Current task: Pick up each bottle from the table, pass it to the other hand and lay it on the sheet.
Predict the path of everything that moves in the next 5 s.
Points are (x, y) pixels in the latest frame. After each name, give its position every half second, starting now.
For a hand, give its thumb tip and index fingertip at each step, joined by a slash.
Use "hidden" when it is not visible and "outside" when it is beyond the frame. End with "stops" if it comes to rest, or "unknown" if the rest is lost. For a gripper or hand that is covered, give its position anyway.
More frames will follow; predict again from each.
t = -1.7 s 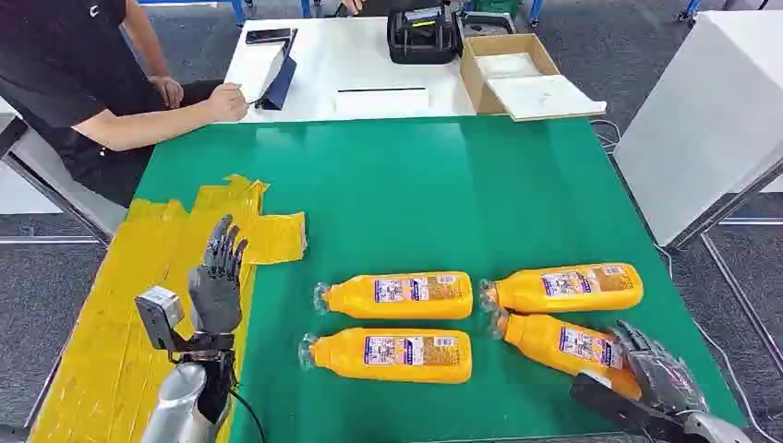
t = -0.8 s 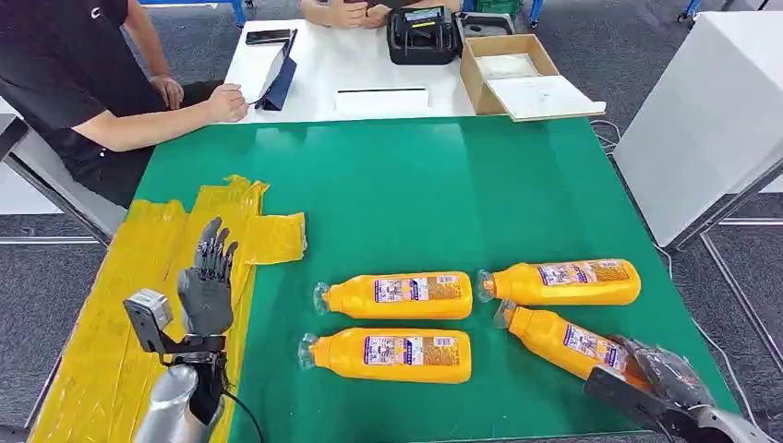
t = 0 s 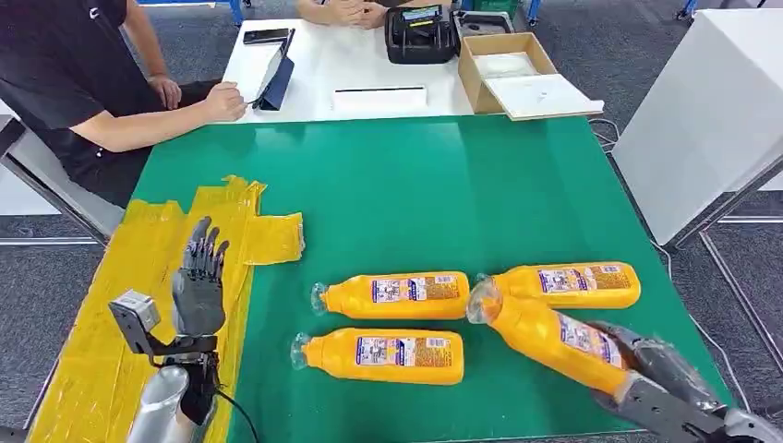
orange detergent bottle: (557, 340) (497, 265) (437, 189) (386, 134) (369, 163) (352, 192) (344, 197) (339, 196) (323, 201) (302, 210) (280, 219)
left robot hand: (179, 272)/(201, 223) (223, 262)/(223, 205) (267, 252)/(245, 187) (304, 241)/(265, 173) (314, 231)/(272, 174) (323, 220)/(280, 175) (333, 223)/(288, 180) (342, 230)/(296, 187) (338, 234)/(294, 190) (325, 236)/(285, 191) (311, 238)/(276, 192)
right robot hand: (596, 394)/(587, 323) (530, 322)/(532, 253) (464, 250)/(476, 183) (408, 198)/(428, 133) (392, 225)/(411, 160) (376, 253)/(394, 188) (366, 258)/(384, 195) (358, 258)/(376, 197) (344, 264)/(361, 204) (327, 273)/(340, 213) (309, 282)/(319, 222)
human hand on the left: (235, 84)/(245, 102) (234, 84)/(244, 102) (233, 84)/(243, 102) (233, 86)/(242, 103) (236, 94)/(243, 108) (239, 102)/(243, 113) (202, 133)/(202, 146) (156, 169)/(150, 187) (138, 185)/(131, 203) stops
human hand on the right: (154, 89)/(168, 108) (153, 88)/(167, 107) (152, 88)/(166, 106) (152, 87)/(165, 105) (152, 87)/(166, 105) (152, 87)/(166, 105) (152, 87)/(169, 105) (152, 88)/(171, 105) (165, 89)/(183, 100) (188, 90)/(201, 91) (211, 92)/(219, 83)

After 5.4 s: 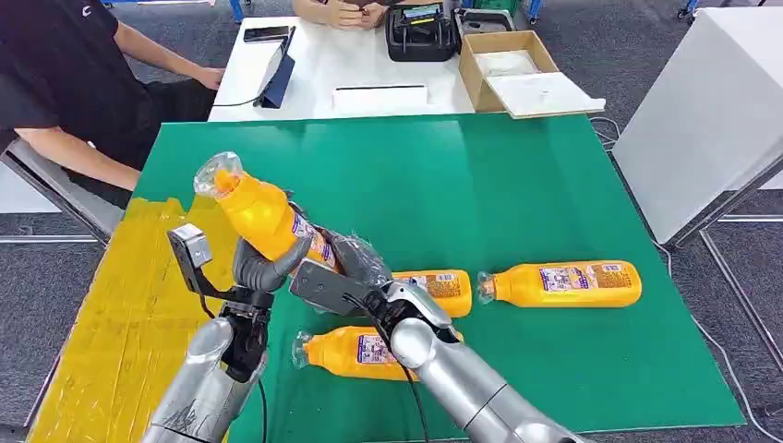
orange detergent bottle: (275, 223) (279, 231) (280, 237) (263, 218) (221, 226) (211, 262) (209, 275) stops
left robot hand: (307, 239)/(274, 193) (312, 243)/(279, 197) (305, 243)/(267, 191) (294, 235)/(238, 187) (239, 248)/(244, 191) (232, 282)/(238, 231) (228, 297)/(233, 245) (232, 302)/(218, 246) (223, 317)/(209, 257) (71, 264)/(75, 195) (63, 260)/(70, 181)
right robot hand: (306, 285)/(313, 226) (315, 292)/(324, 227) (369, 277)/(385, 217) (449, 272)/(445, 215) (506, 255)/(489, 192) (507, 248)/(489, 184) (502, 243)/(484, 181) (479, 221)/(459, 163) (467, 213)/(450, 159) (476, 272)/(498, 198) (498, 327)/(531, 244)
human hand on the left: (144, 186)/(141, 202) (147, 179)/(144, 196) outside outside outside (243, 39)/(255, 42) (147, 50)/(153, 58) outside outside outside outside
human hand on the right: (214, 89)/(224, 83) (217, 83)/(227, 77) (218, 83)/(228, 76) (218, 83)/(227, 76) (223, 78)/(233, 72) (251, 39)/(269, 38) (227, 72)/(241, 71) (219, 81)/(230, 73) stops

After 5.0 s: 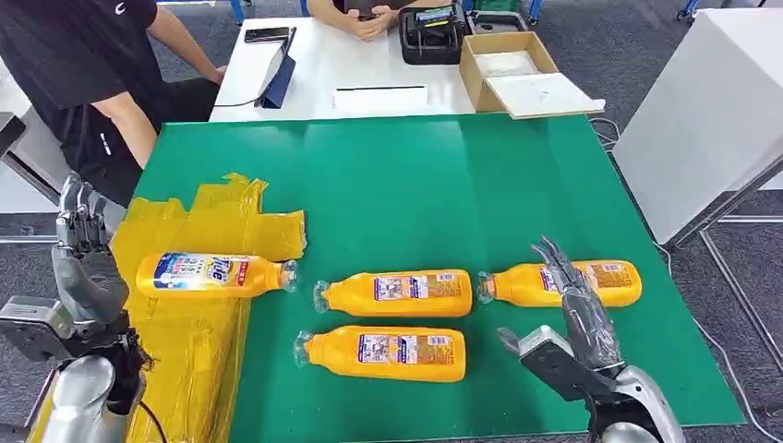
orange detergent bottle: (563, 284) (563, 284) (567, 288) (578, 295) (580, 294) (579, 291) (555, 265) (494, 204) (434, 144) (376, 124) (332, 157)
left robot hand: (64, 259)/(70, 180) (83, 233)/(89, 160) (79, 235)/(84, 163) (80, 237)/(86, 167) (84, 241)/(90, 171) (87, 245)/(94, 176) (110, 242)/(109, 173) (161, 229)/(141, 160) (212, 217)/(172, 147) (245, 205)/(194, 135) (255, 197)/(205, 128)
right robot hand: (499, 330)/(533, 247) (529, 294)/(549, 228) (543, 311)/(553, 246) (565, 321)/(572, 259) (573, 320)/(583, 266) (577, 317)/(591, 270) (558, 295)/(575, 250) (506, 245)/(523, 192) (454, 195)/(471, 134) (406, 178)/(420, 113) (370, 205)/(379, 142)

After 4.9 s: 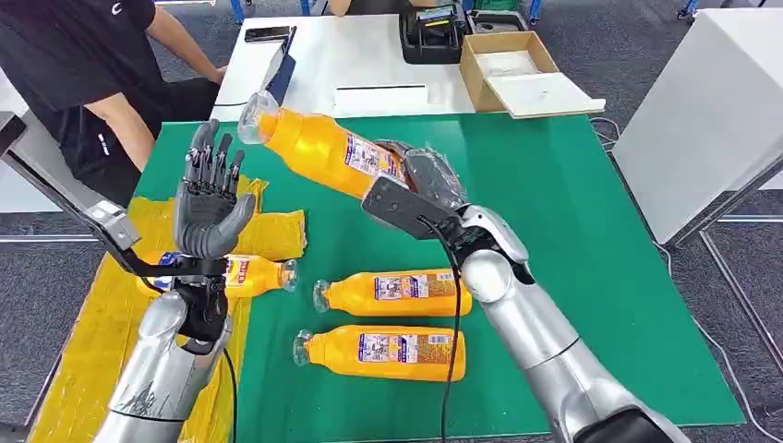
orange detergent bottle: (333, 157) (329, 158) (321, 142) (294, 144) (257, 165) (228, 182) (229, 185) (228, 188) (230, 194) (232, 196) (229, 190)
left robot hand: (251, 197)/(201, 126) (271, 197)/(221, 136) (286, 197)/(238, 134) (284, 199)/(239, 129) (273, 204)/(229, 129) (264, 207)/(221, 129) (268, 203)/(231, 137) (268, 201)/(233, 150) (270, 204)/(237, 155) (265, 202)/(234, 151) (259, 200)/(220, 148)
right robot hand: (371, 204)/(380, 142) (367, 206)/(375, 145) (359, 194)/(368, 130) (333, 199)/(343, 134) (296, 222)/(307, 157) (267, 240)/(278, 175) (266, 243)/(278, 179) (266, 247)/(281, 184) (271, 253)/(288, 192) (332, 261)/(351, 200) (407, 264)/(422, 203)
human hand on the left: outside outside outside outside outside (193, 87)/(203, 99) (250, 73)/(268, 66) (248, 76)/(267, 73) outside outside outside

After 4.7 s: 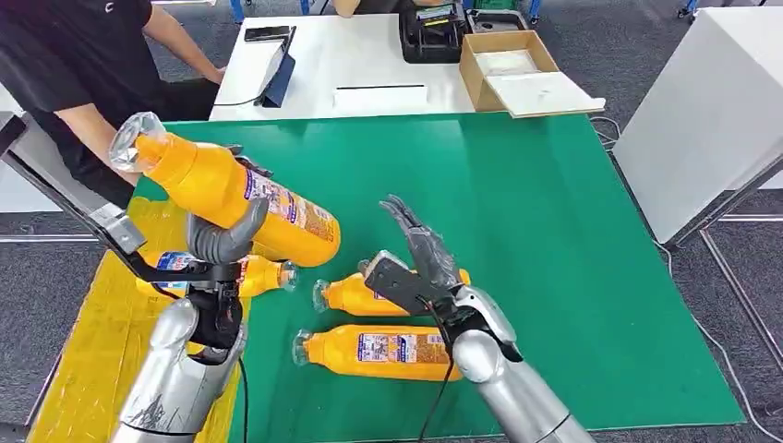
orange detergent bottle: (214, 274) (214, 274) (210, 274) (165, 255) (56, 162) (263, 90) stops
orange detergent bottle: (232, 197) (227, 185) (225, 191) (219, 214) (196, 251) (199, 279) (206, 284) (218, 266) (225, 254) (226, 254) (214, 266)
left robot hand: (262, 201)/(232, 148) (257, 200)/(211, 147) (249, 215)/(213, 160) (236, 241)/(224, 186) (217, 272)/(221, 220) (218, 302)/(230, 252) (226, 309)/(234, 255) (230, 305)/(235, 250) (230, 297)/(223, 254) (199, 274)/(178, 239) (53, 203)/(27, 131)
right robot hand: (362, 264)/(382, 203) (436, 263)/(448, 202) (475, 265)/(485, 204) (484, 265)/(497, 205) (479, 258)/(487, 199) (482, 253)/(486, 195) (476, 245)/(479, 189) (472, 243)/(475, 189) (453, 262)/(465, 204) (419, 300)/(439, 235) (371, 371)/(379, 288)
human hand on the left: outside outside outside (132, 227)/(120, 266) (55, 150)/(72, 191) (254, 114)/(271, 135) (227, 120)/(240, 134) (207, 123)/(218, 133) (208, 119)/(219, 129) (205, 127)/(211, 138) (180, 196)/(157, 209)

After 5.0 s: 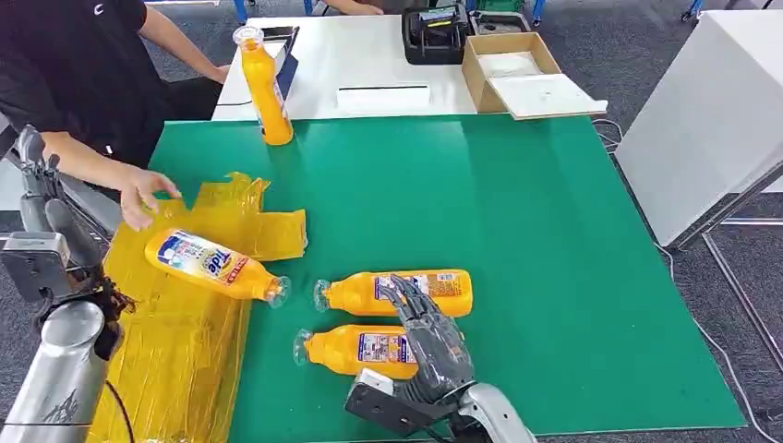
orange detergent bottle: (214, 266) (110, 262) (54, 242) (190, 153) (247, 118) stops
orange detergent bottle: (383, 352) (383, 352) (383, 352) (384, 352) (384, 349) (384, 345) (374, 336) (373, 285) (379, 206) (384, 126) (374, 147)
left robot hand: (53, 203)/(27, 131) (46, 210)/(22, 137) (44, 213)/(19, 140) (53, 201)/(28, 133) (61, 190)/(36, 125) (66, 181)/(44, 117) (101, 180)/(86, 120) (148, 179)/(129, 117) (204, 178)/(173, 111) (259, 176)/(217, 105) (265, 186)/(224, 112)
right robot hand: (371, 371)/(379, 288) (370, 370)/(381, 291) (371, 371)/(386, 297) (381, 378)/(399, 311) (388, 379)/(403, 317) (391, 376)/(403, 318) (396, 372)/(393, 310) (397, 329)/(396, 265) (396, 259)/(409, 196) (395, 188)/(421, 126) (386, 208)/(412, 146)
human hand on the left: (180, 196)/(157, 209) (113, 201)/(90, 222) (81, 197)/(64, 223) (191, 154)/(199, 177) (215, 129)/(229, 145) (181, 115)/(190, 122) (156, 153)/(155, 168) (145, 169)/(139, 187) (144, 170)/(137, 189) stops
human hand on the right: (220, 82)/(230, 75) (220, 82)/(230, 75) (220, 82)/(230, 75) (220, 84)/(230, 76) (220, 85)/(230, 78) (220, 87)/(230, 80) (219, 86)/(229, 79) (202, 85)/(212, 82) (173, 83)/(183, 87) (144, 81)/(154, 93) (145, 82)/(155, 93)

